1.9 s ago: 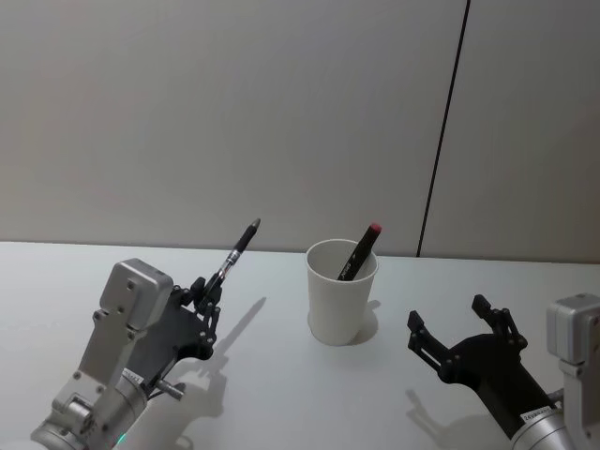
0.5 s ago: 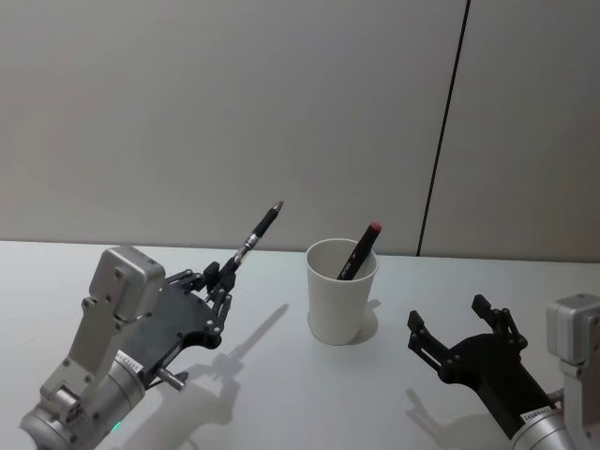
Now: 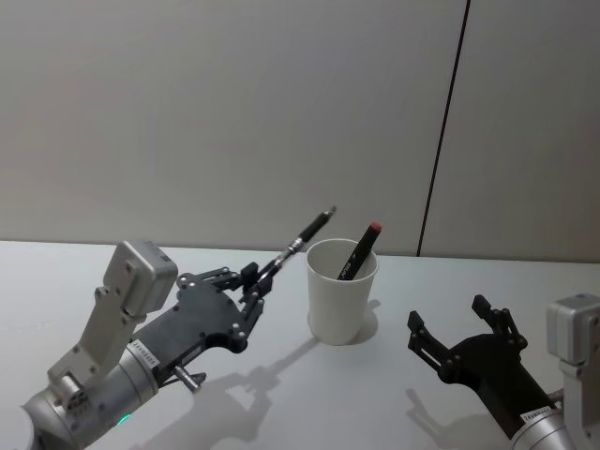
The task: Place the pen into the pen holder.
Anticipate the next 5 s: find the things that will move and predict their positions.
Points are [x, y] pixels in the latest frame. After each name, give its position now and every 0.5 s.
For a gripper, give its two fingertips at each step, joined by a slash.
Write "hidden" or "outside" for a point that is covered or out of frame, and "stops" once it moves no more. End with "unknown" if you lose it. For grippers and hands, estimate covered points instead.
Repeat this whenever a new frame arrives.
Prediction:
black and silver ballpoint pen: [289, 252] [345, 277] [376, 296] [387, 301] stops
left gripper: [255, 264]/[270, 278] [307, 284]/[321, 302] [335, 302]/[347, 322] [345, 306]/[356, 328] stops
right gripper: [412, 314]/[478, 297] [412, 314]/[478, 297] [412, 314]/[478, 297] [413, 314]/[478, 297] [418, 318]/[478, 302] [431, 331]/[479, 317] [446, 335]/[481, 328] [447, 314]/[468, 319] [428, 298]/[443, 305] [412, 286]/[427, 295] [403, 277]/[419, 288]

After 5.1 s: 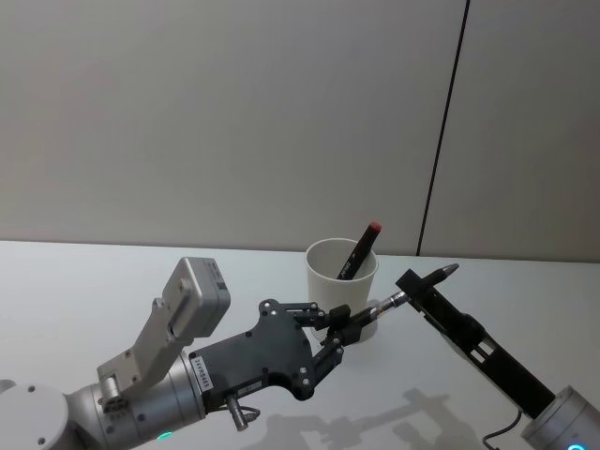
black and silver ballpoint pen: [390, 303] [390, 303] [390, 303] [391, 303] [391, 303] [392, 287] [392, 270] [389, 247] [376, 210] [381, 205] [377, 213]
left gripper: [349, 308]/[360, 330] [349, 308]/[360, 330] [348, 306]/[362, 332] [346, 302]/[366, 336] [344, 298]/[369, 339] [341, 294]/[372, 345] [337, 290]/[374, 351] stops
right gripper: [402, 276]/[418, 287] [401, 272]/[417, 284] [401, 273]/[415, 284] [404, 276]/[414, 283] [406, 278]/[413, 282] [404, 264]/[411, 267] [402, 248]/[410, 250] [396, 226]/[405, 227] [381, 191]/[393, 189] [384, 186]/[398, 182] [379, 194]/[394, 190]

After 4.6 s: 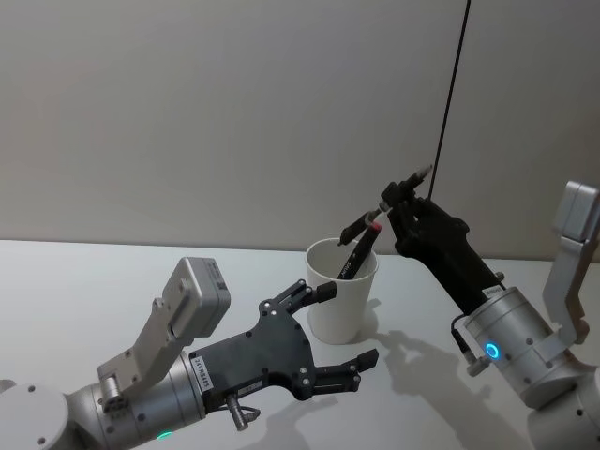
black and silver ballpoint pen: [383, 206] [375, 216] [367, 225] [361, 237] [362, 257] [364, 274] stops
left gripper: [335, 287]/[376, 354] [335, 287]/[376, 354] [335, 287]/[376, 354] [335, 287]/[376, 354] [335, 287]/[376, 354] [335, 287]/[376, 354] [335, 287]/[376, 354] [335, 287]/[376, 354] [325, 283]/[368, 348] [282, 272]/[331, 324] [233, 265]/[290, 307]
right gripper: [386, 188]/[401, 184] [377, 196]/[392, 192] [367, 205]/[382, 201] [360, 216]/[376, 212] [354, 226]/[379, 221] [347, 228]/[389, 219] [350, 226]/[406, 215] [397, 222]/[456, 216] [407, 241]/[466, 233] [410, 285]/[473, 272] [412, 314]/[478, 297]

